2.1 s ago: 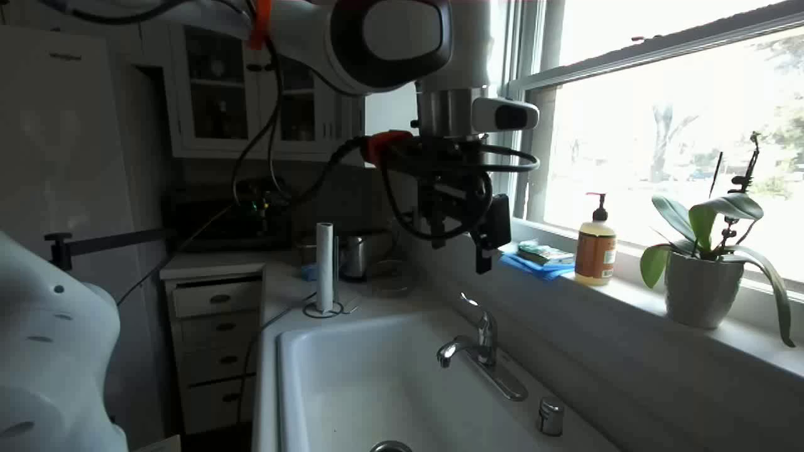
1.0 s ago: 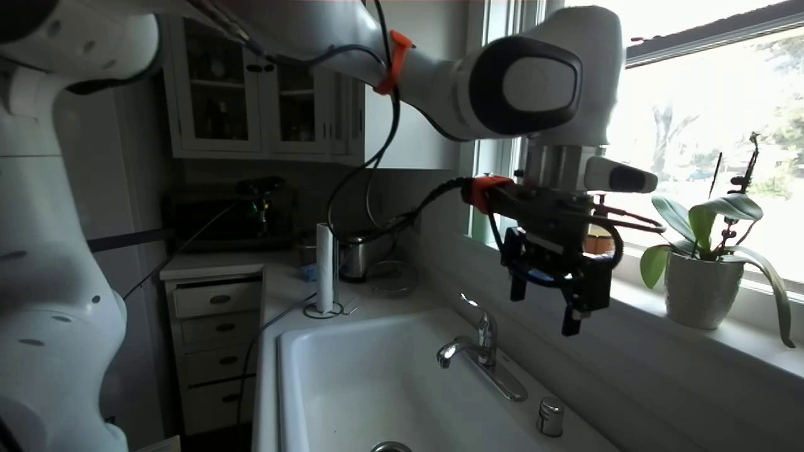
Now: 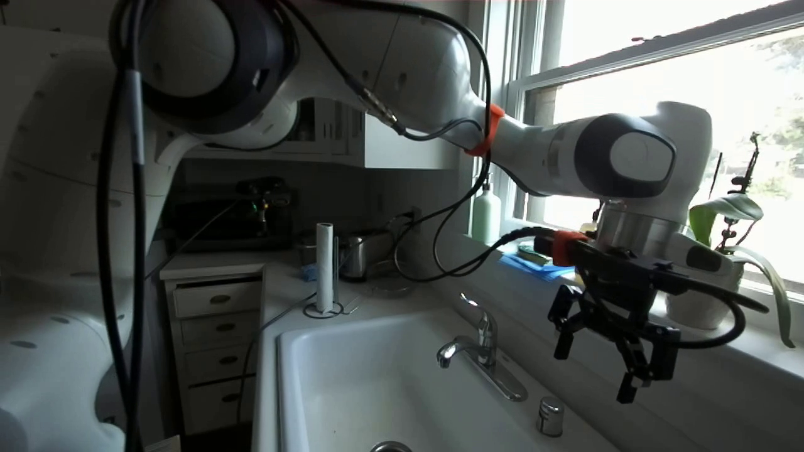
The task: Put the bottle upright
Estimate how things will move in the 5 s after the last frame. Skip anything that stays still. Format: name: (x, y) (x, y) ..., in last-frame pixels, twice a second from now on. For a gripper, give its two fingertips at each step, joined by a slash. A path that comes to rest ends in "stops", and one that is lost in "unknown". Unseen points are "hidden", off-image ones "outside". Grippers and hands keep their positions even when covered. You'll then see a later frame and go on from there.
gripper: (621, 401)/(562, 362) outside/(619, 432) outside outside outside outside outside outside outside/(660, 444) stops

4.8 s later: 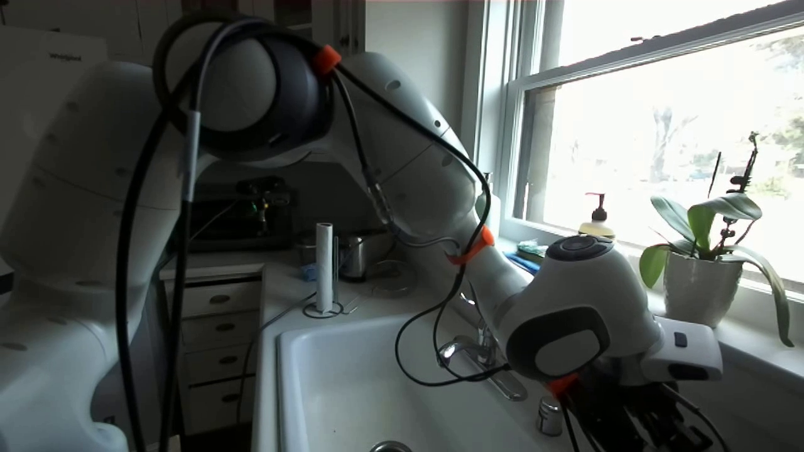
gripper: outside/(660, 444) (682, 451)/(663, 436) (688, 442)/(668, 427) outside/(674, 439) outside/(670, 439) (667, 437)/(652, 422) (680, 433)/(665, 418) (688, 434)/(672, 419) (691, 438)/(674, 422) (705, 451)/(664, 412) outside/(660, 408)

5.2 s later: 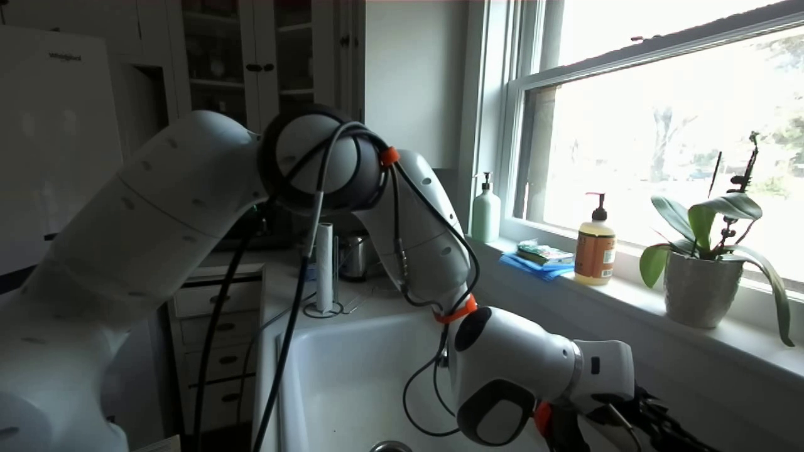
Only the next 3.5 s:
gripper: outside/(661, 408) (710, 423)/(658, 384) (731, 419)/(669, 385) (759, 446)/(681, 410) (732, 442)/(654, 409) (692, 422)/(622, 391) (668, 402)/(604, 373) (667, 401)/(603, 372)

